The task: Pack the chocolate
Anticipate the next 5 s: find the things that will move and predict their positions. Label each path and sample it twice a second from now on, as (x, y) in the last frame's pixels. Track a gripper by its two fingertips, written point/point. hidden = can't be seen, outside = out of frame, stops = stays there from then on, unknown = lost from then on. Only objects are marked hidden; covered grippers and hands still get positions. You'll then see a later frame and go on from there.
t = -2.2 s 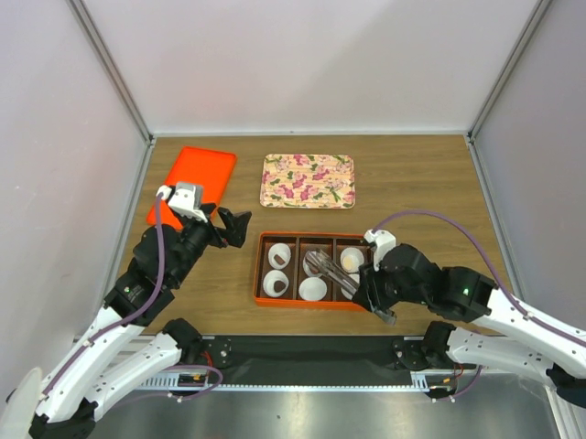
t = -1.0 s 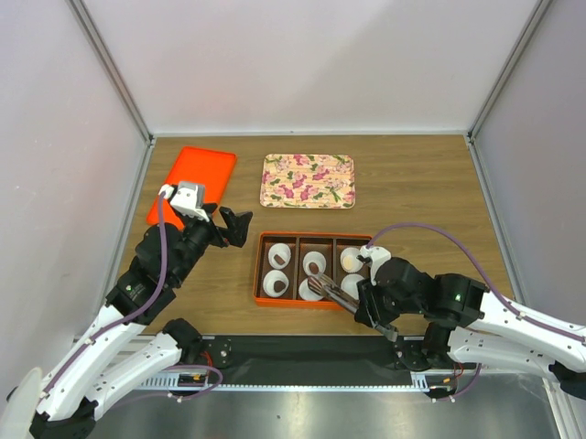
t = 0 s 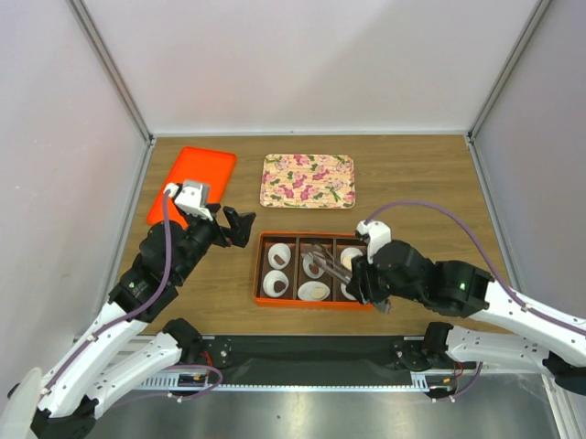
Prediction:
metal tongs: (347, 277) (327, 200) (295, 189) (296, 188) (296, 188) (320, 197) (352, 226) (380, 277) (387, 299) (387, 301) (385, 276)
white chocolate: (276, 168) (276, 168) (276, 168) (276, 168) (276, 168) (299, 174) (328, 200) (351, 249) (357, 272) (355, 281) (351, 288)
robot's left gripper: (220, 204)/(253, 211) (215, 203)/(248, 210) (207, 202)/(241, 207) stops
robot's right gripper: (347, 287)/(358, 281) (324, 205)/(335, 201) (297, 199)/(308, 193) (293, 200)/(304, 193) (295, 196)/(302, 191) (323, 202)/(330, 198) (361, 234)/(369, 231) (382, 291)/(390, 289) (392, 311)/(401, 309) (388, 311)/(398, 309) (385, 306)/(396, 305)

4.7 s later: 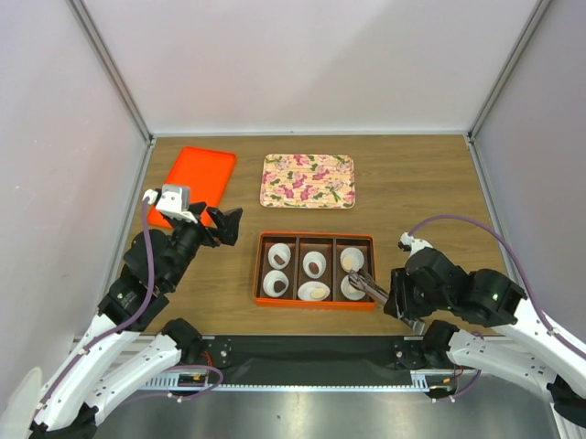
orange lid: (192, 187) (192, 187) (192, 187) (192, 187) (192, 187) (192, 187) (192, 187) (192, 187) (193, 187) (197, 180) (202, 172)
metal tongs: (385, 300) (384, 260) (405, 213) (429, 210) (434, 235) stops
robot's left gripper: (206, 202)/(240, 207) (206, 202)/(240, 207) (206, 202)/(239, 207) (222, 205)/(254, 210) (226, 188)/(259, 193) (214, 163)/(250, 161) (206, 168)/(233, 169) (212, 166)/(234, 168) (215, 184)/(233, 185) (229, 192)/(229, 192) (231, 154)/(231, 154)
robot's right gripper: (385, 309)/(396, 307) (386, 299)/(397, 298) (393, 202)/(405, 203) (420, 229)/(434, 232) (422, 242)/(452, 247) (379, 198)/(411, 198) (359, 214)/(389, 211) (366, 214)/(396, 214) (378, 210)/(410, 213) (363, 214)/(389, 217) (342, 211)/(365, 212)

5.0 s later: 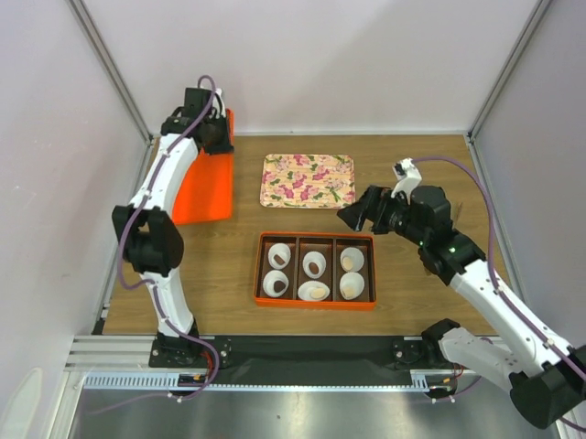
orange lid: (202, 170) (263, 192) (296, 204) (313, 217) (321, 236) (326, 225) (328, 221) (331, 226) (327, 228) (305, 223) (303, 178)
robot's left gripper: (232, 151)/(232, 151) (286, 163)/(286, 163) (307, 199)/(307, 199) (328, 226)/(328, 226) (331, 246)/(331, 246) (339, 239)/(339, 239) (338, 236)/(338, 236) (345, 241)/(345, 241) (340, 231)/(340, 231) (339, 199)/(340, 200) (302, 113)/(330, 128)
robot's right gripper: (340, 211)/(363, 212) (350, 178)/(370, 158) (364, 180)/(376, 148) (375, 179)/(388, 142) (372, 200)/(382, 160) (404, 191)/(422, 157) (399, 204)/(411, 168) (385, 214)/(392, 176) (377, 219)/(379, 203) (354, 224)/(354, 219) (347, 177)/(348, 172)

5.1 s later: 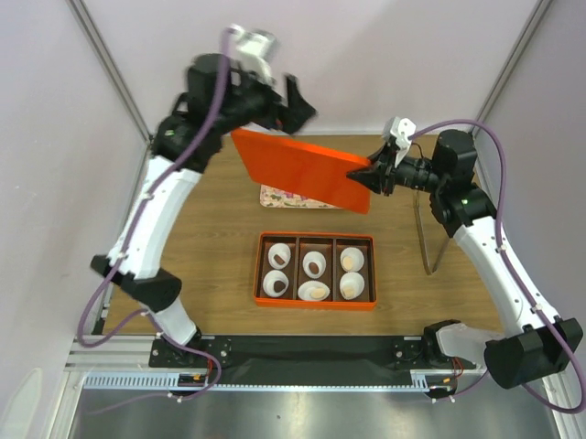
orange lid: (303, 171) (303, 179) (317, 225) (314, 240) (309, 248) (306, 251) (308, 251) (309, 253) (311, 255) (313, 254) (314, 251)
robot's left gripper: (283, 99)/(314, 110) (218, 116)/(253, 119) (223, 181)/(252, 183) (226, 206)/(254, 207) (224, 219)/(251, 217) (233, 232)/(256, 228) (240, 240)/(259, 236) (244, 247)/(262, 241) (249, 255)/(261, 251) stops
robot's right gripper: (347, 173)/(349, 168) (348, 164)/(350, 163) (360, 200)/(361, 201) (349, 213)/(350, 215) (345, 218)/(345, 220) (340, 217)/(341, 220) (347, 220)/(348, 223) (347, 226)/(348, 228) (352, 226)/(353, 229) (353, 228)/(354, 231) (358, 230)/(361, 236)

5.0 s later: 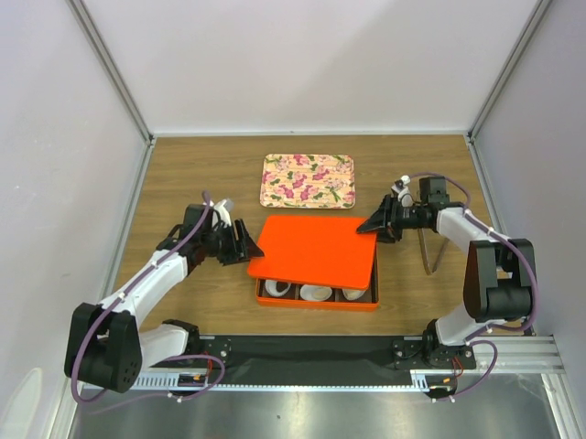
orange lid: (314, 252) (314, 252) (313, 254) (315, 261) (320, 263) (323, 267) stops
robot's left gripper: (250, 258)/(263, 254) (250, 260)/(265, 255) (252, 254)/(267, 249) (255, 261)/(267, 257) (260, 261)/(271, 257) (262, 261)/(273, 257) (264, 261)/(276, 257) (260, 253)/(274, 248) (264, 252)/(275, 248) stops
robot's right gripper: (358, 230)/(361, 236) (360, 228)/(362, 231) (356, 228)/(357, 230) (358, 236)/(359, 239) (365, 231)/(373, 239) (376, 235)/(387, 243) (386, 238)/(397, 245) (379, 247)/(388, 253) (379, 244)/(383, 248) stops

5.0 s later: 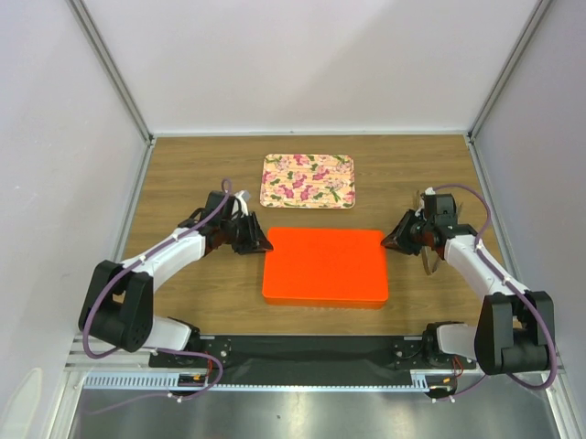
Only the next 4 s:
orange lid: (326, 265) (327, 262) (328, 260) (322, 259) (311, 264) (307, 270) stops
orange compartment box: (325, 269) (326, 265) (327, 263) (322, 262) (311, 267) (307, 273) stops
robot's left gripper: (267, 250)/(272, 248) (268, 248)/(273, 246) (268, 247)/(274, 245) (263, 248)/(269, 246) (250, 250)/(264, 245) (246, 235)/(262, 231) (254, 261)/(265, 257) (234, 185)/(261, 187) (220, 194)/(246, 207)
robot's right gripper: (382, 242)/(384, 244) (382, 239)/(384, 240) (381, 235)/(383, 237) (376, 236)/(378, 237) (365, 247)/(370, 251) (370, 252)/(378, 256) (355, 279)/(357, 280) (375, 215)/(402, 217) (422, 221)/(454, 223)

